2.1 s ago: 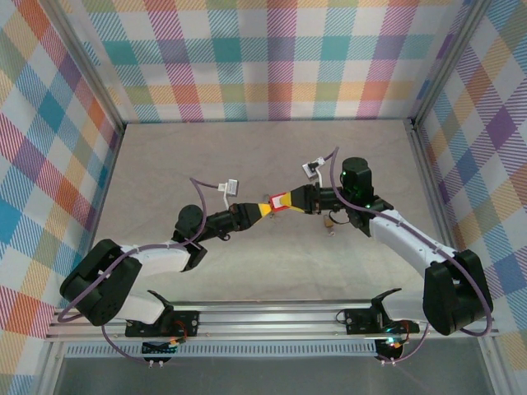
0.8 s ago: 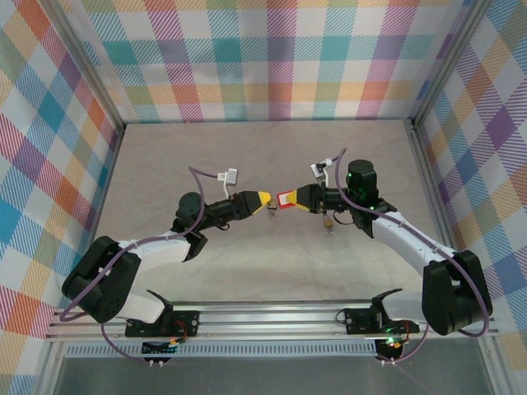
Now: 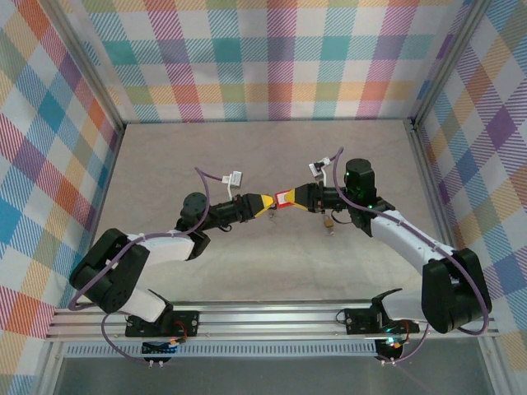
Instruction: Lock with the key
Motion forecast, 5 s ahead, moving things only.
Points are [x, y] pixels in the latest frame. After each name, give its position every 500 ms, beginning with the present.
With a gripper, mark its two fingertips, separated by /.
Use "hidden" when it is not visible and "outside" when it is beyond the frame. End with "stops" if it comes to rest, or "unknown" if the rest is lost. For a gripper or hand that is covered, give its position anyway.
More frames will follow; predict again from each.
red padlock: [289, 197] [288, 199] [287, 203] [309, 189] [299, 195] [292, 199] [290, 198] [290, 197] [290, 196] [293, 195] [298, 194]
silver key: [273, 202] [272, 204] [271, 208] [292, 192] [282, 199] [275, 203] stops
robot's left gripper: [272, 201]/[272, 200] [273, 201]/[273, 201] [268, 206]/[268, 206] [255, 201]/[255, 201] [270, 197]/[270, 195] [276, 203]/[276, 201] [278, 205]/[278, 205] stops
robot's right gripper: [286, 198]/[287, 199] [285, 197]/[286, 198] [287, 201]/[288, 202] [316, 182]/[316, 184] [294, 197]/[294, 199] [288, 198]/[289, 199] [287, 198]/[288, 200] [287, 197]/[288, 199] [283, 198]/[285, 200] [283, 198]/[284, 199] [289, 198]/[289, 198]

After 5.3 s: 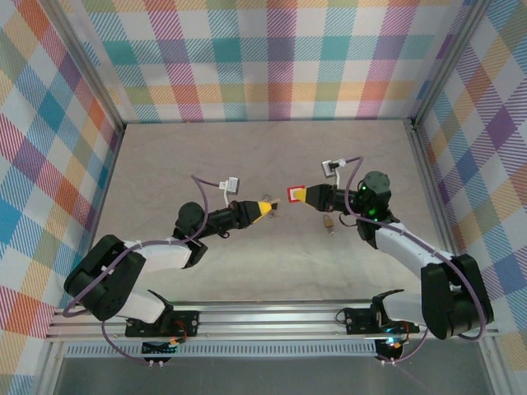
red padlock: [301, 193] [295, 200] [285, 209] [271, 219] [267, 220] [262, 219] [256, 218] [246, 219] [236, 229] stops
silver key: [273, 202] [251, 208] [230, 214] [220, 216] hidden hidden hidden [218, 226] stops
robot's left gripper: [270, 205]/[270, 205] [252, 213]/[252, 213] [226, 218]/[226, 218] [214, 223]/[214, 222] [214, 225]/[215, 225] [215, 225]/[220, 224] [210, 220]/[220, 219] [180, 199]/[204, 191] [155, 208]/[188, 201] [152, 211]/[186, 205] [151, 212]/[185, 205]
robot's right gripper: [295, 194]/[295, 195] [300, 194]/[300, 194] [279, 212]/[281, 212] [265, 221]/[267, 221] [262, 223]/[263, 223] [261, 222]/[263, 222] [261, 222]/[263, 222] [241, 220]/[243, 220] [234, 235]/[237, 234] stops

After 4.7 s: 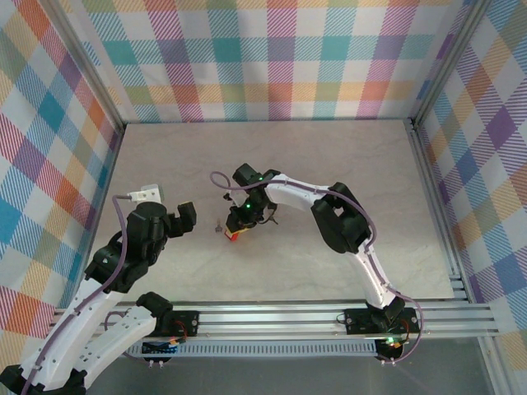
robot's left gripper: [152, 211]/[186, 205] [151, 212]/[185, 205] [151, 212]/[185, 205] [152, 212]/[185, 206] [161, 211]/[194, 207] [163, 211]/[196, 206] stops
robot's right gripper: [231, 233]/[234, 233] [229, 234]/[237, 231] [227, 229]/[239, 223] [230, 224]/[245, 214] [245, 211]/[269, 198] [258, 215]/[279, 210] [265, 211]/[279, 209] [265, 214]/[276, 212] [268, 214]/[276, 213] [271, 212]/[275, 211] [270, 210]/[272, 210]

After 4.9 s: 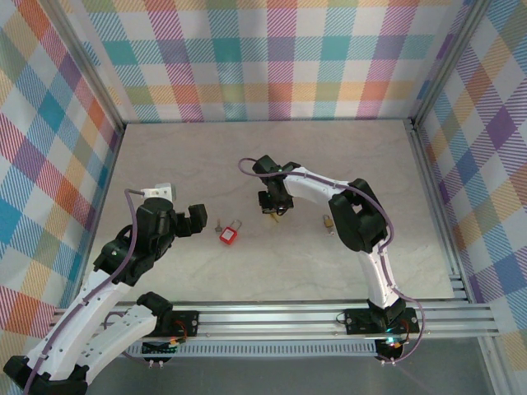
black padlock with keys: [272, 206] [272, 206] [274, 209] [271, 208] [268, 206] [264, 204] [263, 206] [261, 205] [259, 205] stops
robot's left gripper: [166, 211]/[198, 207] [166, 211]/[199, 207] [167, 211]/[199, 207] [168, 212]/[200, 208] [184, 216]/[212, 207] [212, 212]/[233, 198] [236, 206]/[251, 192] [246, 204]/[255, 195] [250, 200]/[255, 194] [250, 200]/[254, 196] [246, 199]/[251, 195]
robot's right gripper: [270, 210]/[273, 210] [270, 209]/[271, 209] [273, 213]/[273, 213] [273, 213]/[273, 213] [273, 210]/[273, 210] [271, 211]/[271, 211] [269, 213]/[269, 213] [266, 213]/[266, 213] [264, 213]/[264, 213] stops

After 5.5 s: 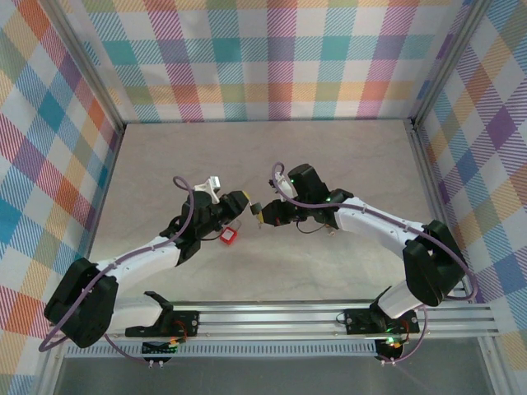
black padlock with keys: [255, 209] [255, 209] [254, 208] [254, 208] [250, 213] [251, 222] stops
robot's right gripper: [261, 217]/[261, 217] [261, 217]/[261, 217] [260, 216]/[260, 216] [260, 216]/[260, 216] [257, 214]/[267, 212] [247, 222]/[259, 219] [245, 220]/[255, 217] [246, 221]/[253, 219] stops

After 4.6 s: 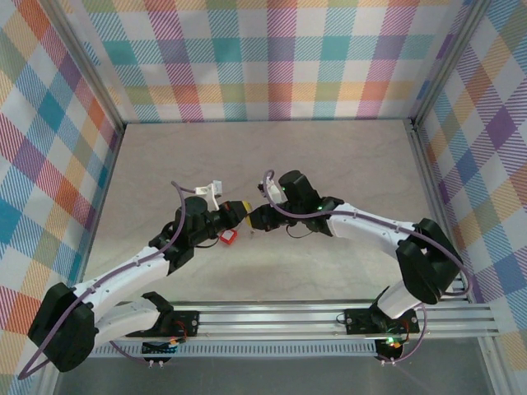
black padlock with keys: [249, 219] [249, 219] [248, 223] [247, 228] [246, 229] [244, 226] [244, 225] [246, 221] [247, 224] stops
robot's left gripper: [246, 205]/[246, 205] [241, 207]/[246, 206] [229, 200]/[244, 196] [239, 201]/[249, 197] [247, 206]/[251, 203] [248, 206]/[250, 206] [248, 208]/[249, 208] [247, 209]/[248, 210] [246, 213]/[248, 214] [243, 214]/[246, 215] [242, 213]/[244, 214]
robot's right gripper: [249, 220]/[250, 220] [248, 223]/[250, 222] [247, 228]/[248, 228] [245, 232]/[246, 231] [244, 233]/[245, 232] [242, 231]/[242, 230] [243, 231]/[243, 230] [245, 227]/[246, 226] [245, 228]/[246, 227] [246, 229]/[246, 229] [246, 233]/[246, 232]

